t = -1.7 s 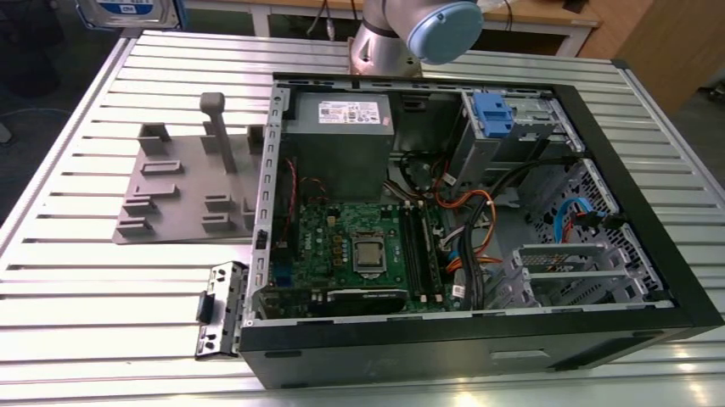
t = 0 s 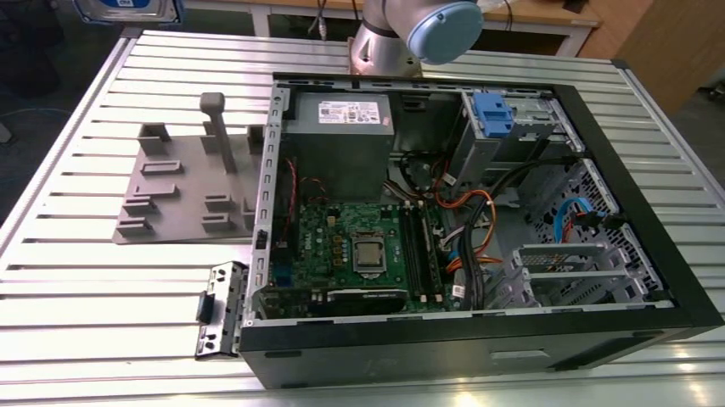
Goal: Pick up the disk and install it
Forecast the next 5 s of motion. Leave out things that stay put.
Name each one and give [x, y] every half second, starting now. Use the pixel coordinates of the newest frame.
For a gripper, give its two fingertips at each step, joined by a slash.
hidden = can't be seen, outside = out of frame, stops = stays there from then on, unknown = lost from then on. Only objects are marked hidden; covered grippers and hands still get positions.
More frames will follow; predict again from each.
hard disk in blue caddy: [126, 8] [126, 7] [126, 6] [126, 5] [126, 5] [126, 4] [125, 4] [131, 4] [141, 4] [151, 5] [161, 5]

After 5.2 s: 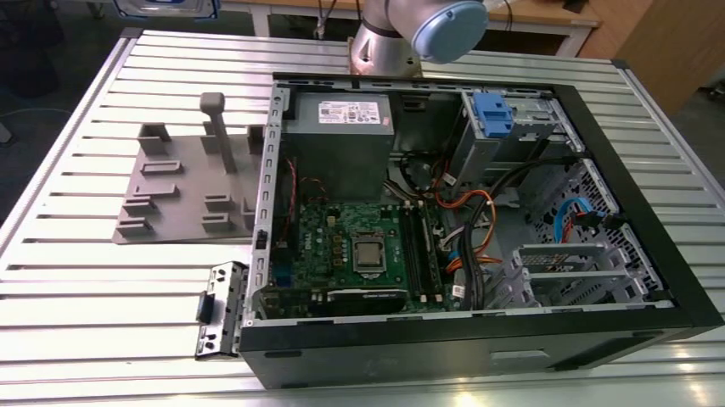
hard disk in blue caddy: [165, 6] [169, 6] [172, 8] [173, 9] [175, 11] [176, 12] [178, 14] [177, 15] [177, 16] stops

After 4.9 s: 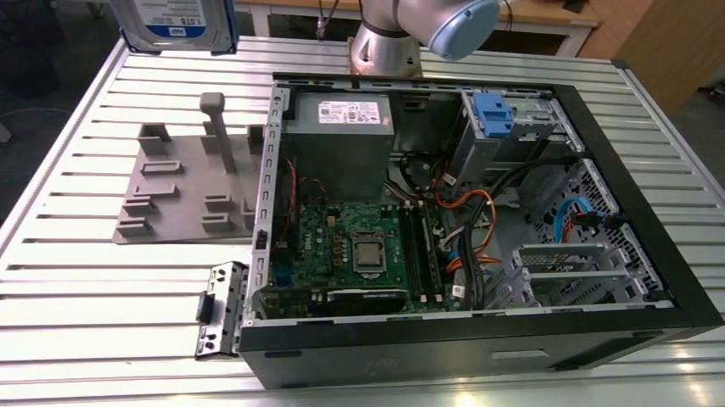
hard disk in blue caddy: [173, 19] [172, 21] [170, 22] [168, 24] [166, 25] [165, 26] [164, 28] [162, 29] stops

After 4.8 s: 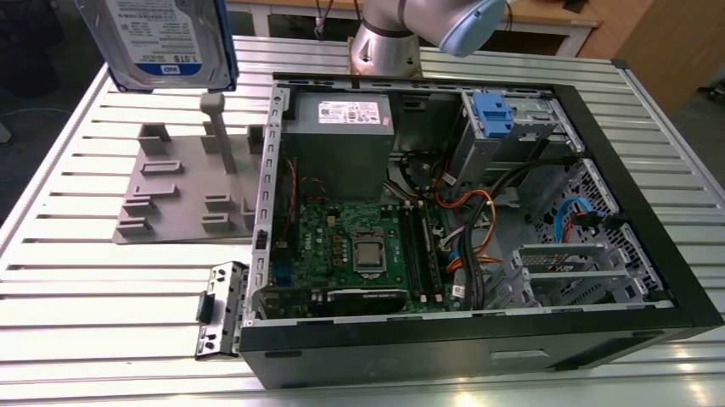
hard disk in blue caddy: [160, 33] [158, 34] [156, 36] [154, 38] [151, 40] [148, 43] [146, 45] [143, 48] [139, 51] [135, 55] [133, 60]
gripper: outside outside outside outside outside outside/[99, 6] outside/[96, 11] outside/[92, 17] [102, 3]/[89, 23] [99, 8]/[86, 29] [96, 14]/[83, 35]

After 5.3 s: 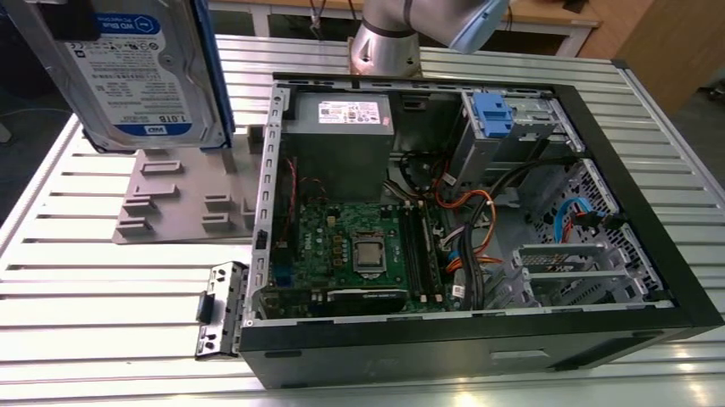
hard disk in blue caddy: [133, 62] [142, 66] [152, 70] [162, 74] [187, 77] [215, 79] [244, 82] [271, 84] [297, 87] [321, 89] [341, 90]
gripper: [95, 17]/[81, 39] [93, 23]/[79, 46] [104, 28]/[91, 52] [125, 34]/[112, 58] [150, 38]/[140, 63] [180, 42]/[172, 66] [212, 45]/[206, 69] [240, 48]/[236, 73] [266, 50]/[264, 75] [290, 52]/[289, 78] [310, 54]/[311, 79]

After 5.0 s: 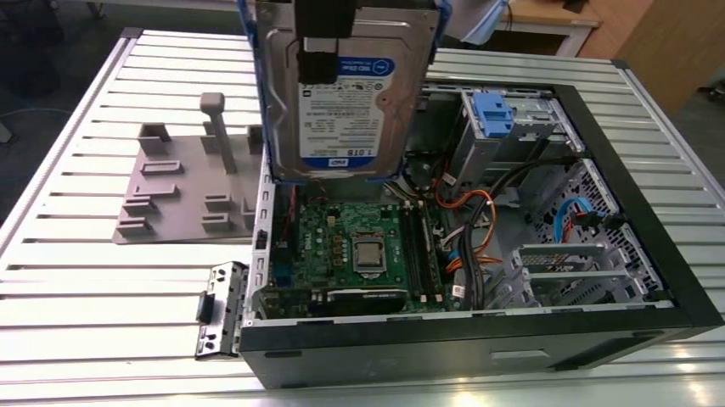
hard disk in blue caddy: [341, 90] [359, 92] [378, 93] [396, 94] [414, 96] [431, 97] [446, 98] [462, 100] [477, 100] [491, 101] [505, 102]
gripper: [310, 54]/[311, 79] [328, 56]/[331, 80] [346, 57]/[349, 82] [364, 58]/[368, 83] [380, 60]/[386, 84] [396, 61]/[403, 86] [412, 62]/[419, 87] [428, 63]/[437, 88] [443, 65]/[453, 89] [458, 66]/[469, 91] [473, 67]/[485, 92]

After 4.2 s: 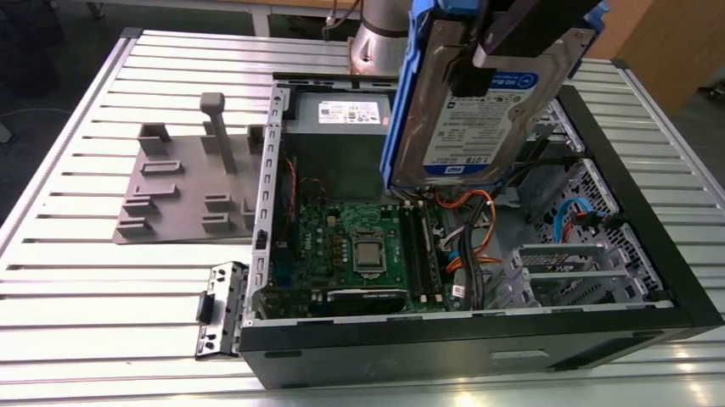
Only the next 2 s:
hard disk in blue caddy: [483, 101] [496, 101] [510, 102] [524, 103] [538, 104]
gripper: [450, 65]/[460, 90] [464, 66]/[475, 91] [479, 67]/[491, 92] [494, 69]/[507, 93] [510, 70]/[524, 94]

